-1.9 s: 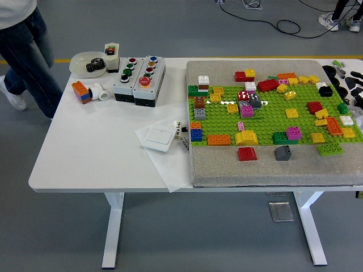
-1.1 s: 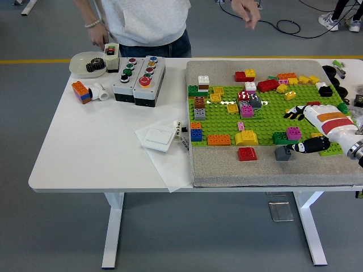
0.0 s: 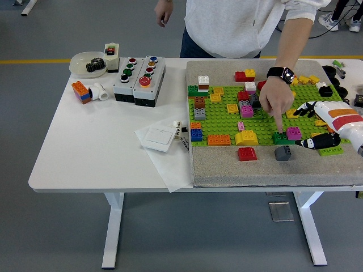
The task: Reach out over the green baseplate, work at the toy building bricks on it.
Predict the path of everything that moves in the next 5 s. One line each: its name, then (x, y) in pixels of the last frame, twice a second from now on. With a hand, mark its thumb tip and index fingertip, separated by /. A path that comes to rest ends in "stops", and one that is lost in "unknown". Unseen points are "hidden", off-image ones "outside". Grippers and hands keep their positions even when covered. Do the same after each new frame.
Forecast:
dark gray sloped brick: (282, 153) (282, 153) (282, 153) (282, 153) (282, 153) (282, 153) (283, 153) (283, 153) (282, 151) (281, 137) (276, 131)
white and black robot hand: (295, 142)/(293, 114) (290, 148)/(288, 118) (281, 157)/(277, 130) (276, 163)/(270, 139) (277, 163)/(272, 142) (279, 161)/(275, 144) (280, 159)/(277, 146) (280, 157)/(279, 147) (280, 154)/(279, 144) (279, 142)/(278, 132) (274, 135)/(272, 126)
human hand, with watch on the right: (269, 112)/(281, 133) (271, 74)/(280, 83) (263, 75)/(280, 84) (258, 77)/(279, 84) (259, 78)/(279, 85) (260, 78)/(279, 85) (260, 78)/(279, 85) (259, 79)/(270, 90) (242, 114)/(248, 132) (247, 86)/(254, 97) (271, 75)/(290, 83)
human hand, with bracelet on the left: (165, 23)/(163, 27) (161, 32)/(162, 36) (155, 48)/(149, 49) (152, 58)/(141, 57) stops

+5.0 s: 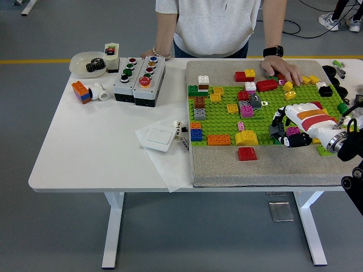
dark gray sloped brick: (276, 131) (275, 130) (280, 131) (282, 131) (284, 132) (285, 134) (286, 134) (285, 134) (284, 134) stops
white and black robot hand: (274, 135)/(272, 126) (273, 134)/(271, 126) (278, 134)/(275, 126) (281, 135)/(278, 126) (283, 135)/(280, 127) (284, 138)/(280, 129) (284, 138)/(280, 130) (284, 139)/(280, 130) (284, 143)/(278, 126) (287, 143)/(279, 118) (285, 141)/(277, 110)

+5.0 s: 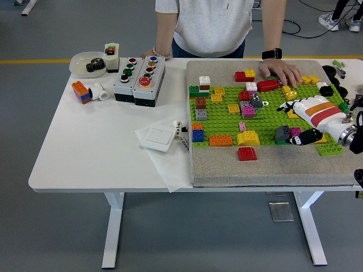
white and black robot hand: (285, 141)/(277, 110) (266, 138)/(262, 114) (253, 142)/(250, 124) (251, 151)/(248, 135) (257, 151)/(255, 137) (259, 151)/(257, 137) (262, 152)/(260, 138) (259, 151)/(257, 136) (274, 140)/(271, 124) (280, 139)/(280, 123) (284, 141)/(284, 123)

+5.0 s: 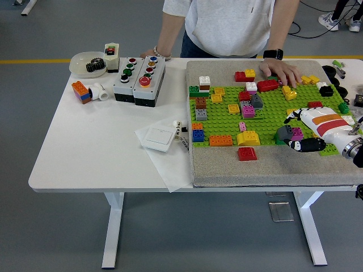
white and black robot hand: (284, 141)/(284, 123) (277, 144)/(278, 126) (274, 150)/(275, 132) (274, 151)/(275, 135) (273, 151)/(275, 135) (275, 149)/(276, 133) (269, 143)/(270, 126) (255, 154)/(253, 129) (242, 165)/(238, 141) (240, 161)/(237, 144) (243, 160)/(239, 145)
human hand, with watch on the right: (268, 75)/(285, 85) (268, 75)/(285, 85) (268, 75)/(285, 85) (269, 75)/(285, 85) (269, 75)/(285, 85) (256, 6)/(258, 13) (241, 12)/(245, 33) (252, 53)/(262, 68) (264, 79)/(277, 87) stops

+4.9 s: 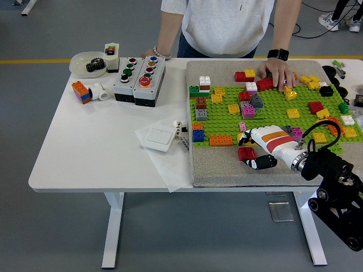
red sloped brick: (247, 154) (247, 154) (247, 154) (248, 155) (248, 155) (249, 154) (250, 147) (250, 137) (251, 129) (252, 133) (253, 133)
white and black robot hand: (243, 160)/(239, 145) (243, 160)/(239, 147) (243, 161)/(238, 148) (243, 161)/(239, 148) (243, 161)/(239, 149) (244, 160)/(240, 147) (244, 153)/(241, 140) (244, 142)/(241, 130) (244, 134)/(243, 122) (245, 138)/(243, 126) (246, 138)/(245, 126)

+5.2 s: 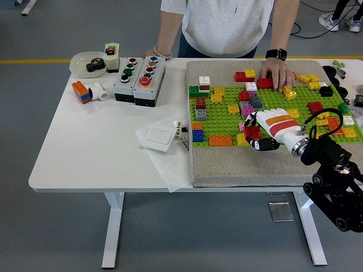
small yellow brick: (287, 90) (287, 90) (287, 90) (287, 90) (286, 84) (285, 81) stops
white and black robot hand: (246, 138)/(245, 126) (247, 139)/(246, 128) (248, 140)/(246, 128) (247, 146)/(245, 119) (246, 140)/(246, 110) (251, 126)/(252, 109) (257, 119)/(259, 111) (266, 113)/(269, 106) (297, 100)/(295, 91) (340, 98)/(317, 85) (343, 84)/(327, 83)
human hand, with watch on the right: (263, 78)/(276, 88) (263, 78)/(276, 88) (263, 78)/(276, 88) (263, 78)/(276, 88) (259, 47)/(262, 58) outside outside outside outside outside outside
human hand, with bracelet on the left: (152, 58)/(141, 57) (152, 58)/(141, 57) (152, 58)/(141, 57) (152, 58)/(142, 57) (143, 47)/(134, 50) outside outside outside outside outside outside

